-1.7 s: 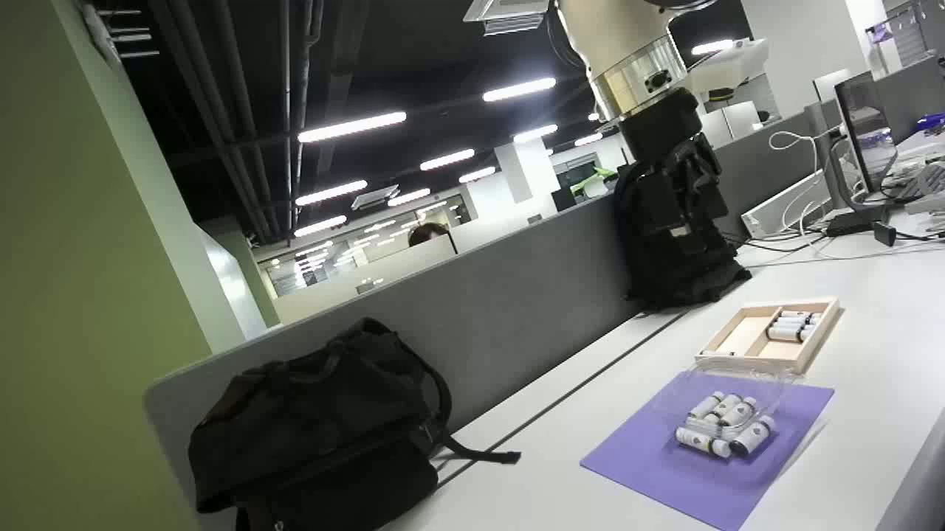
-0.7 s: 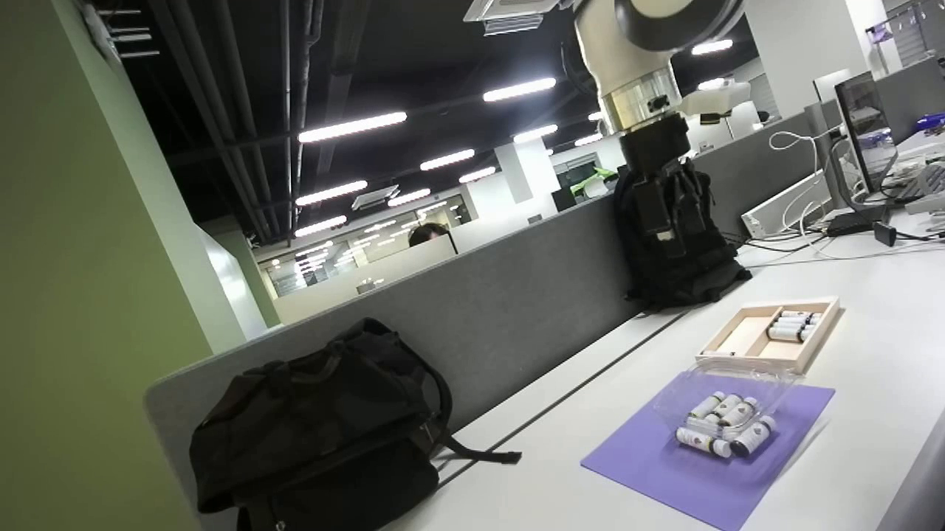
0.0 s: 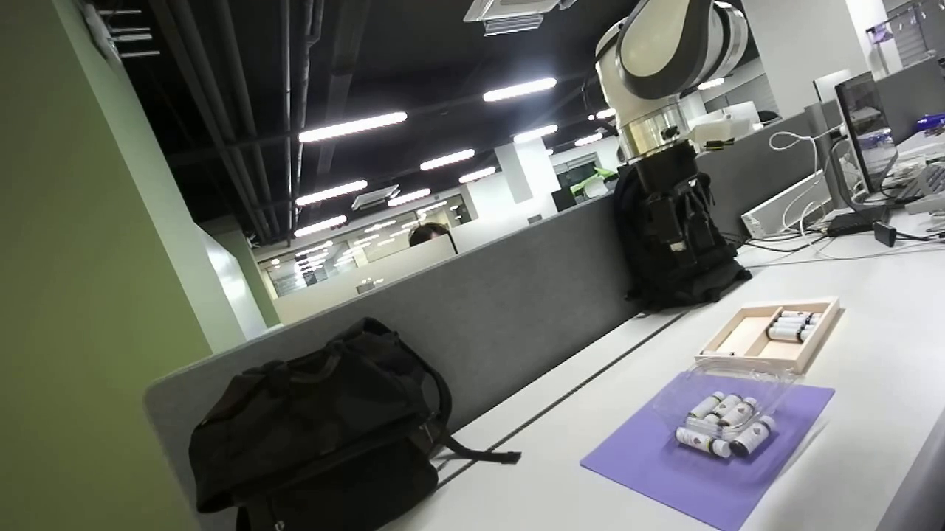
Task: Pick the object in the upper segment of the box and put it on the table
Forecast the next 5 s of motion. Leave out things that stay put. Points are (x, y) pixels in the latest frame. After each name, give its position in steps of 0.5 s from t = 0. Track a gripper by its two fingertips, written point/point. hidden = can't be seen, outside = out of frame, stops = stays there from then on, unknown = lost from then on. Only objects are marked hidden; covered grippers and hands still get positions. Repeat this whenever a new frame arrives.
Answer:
gripper: (702, 245)/(686, 263) (703, 237)/(689, 256) (719, 213)/(704, 229) (717, 215)/(701, 231) (732, 234)/(720, 249) (725, 272)/(712, 285) (732, 327)/(710, 343) (727, 326)/(706, 344) (749, 314)/(732, 335) (745, 320)/(731, 343) (744, 326)/(731, 349)

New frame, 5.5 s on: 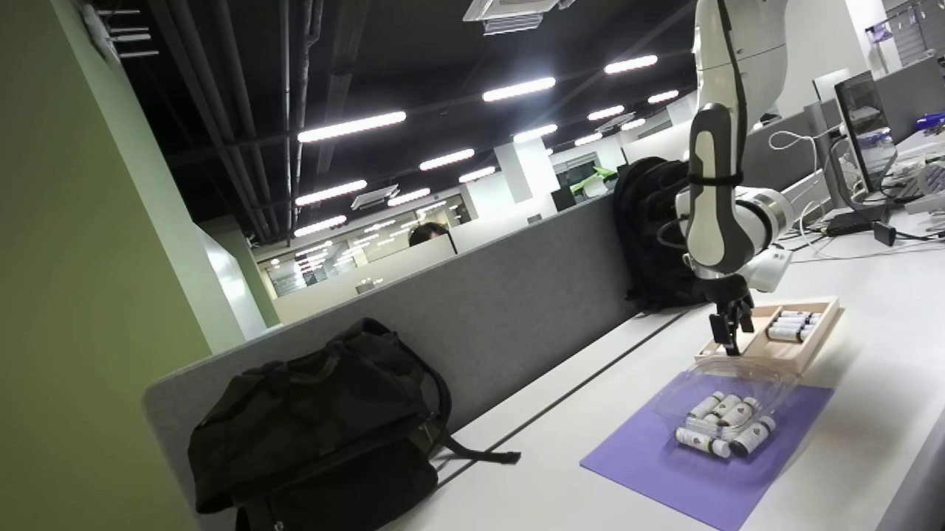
gripper: (746, 331)/(733, 354) (751, 331)/(739, 354) (750, 336)/(744, 350) (750, 336)/(746, 343) (728, 321)/(726, 323) (727, 316)/(724, 323) (742, 301)/(740, 317) (739, 302)/(738, 322) (731, 319)/(736, 339) (721, 333)/(724, 344) (720, 336)/(722, 346)

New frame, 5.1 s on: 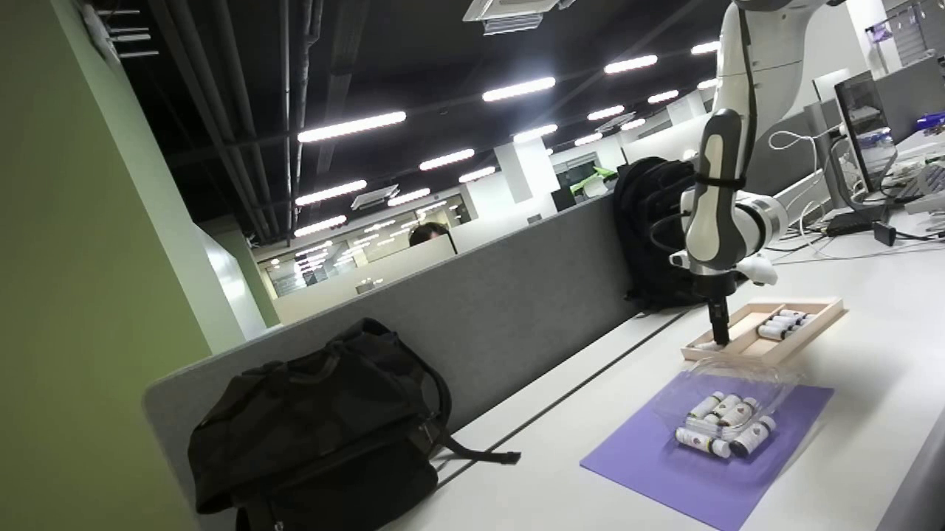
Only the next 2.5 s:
small white bottle with dark cap: (713, 345) (713, 346) (705, 340) (683, 333) (678, 362) (682, 378)
gripper: (721, 335)/(723, 347) (727, 336)/(729, 351) (724, 339)/(725, 348) (696, 325)/(695, 333) (694, 363)/(689, 370) (702, 372)/(693, 383)

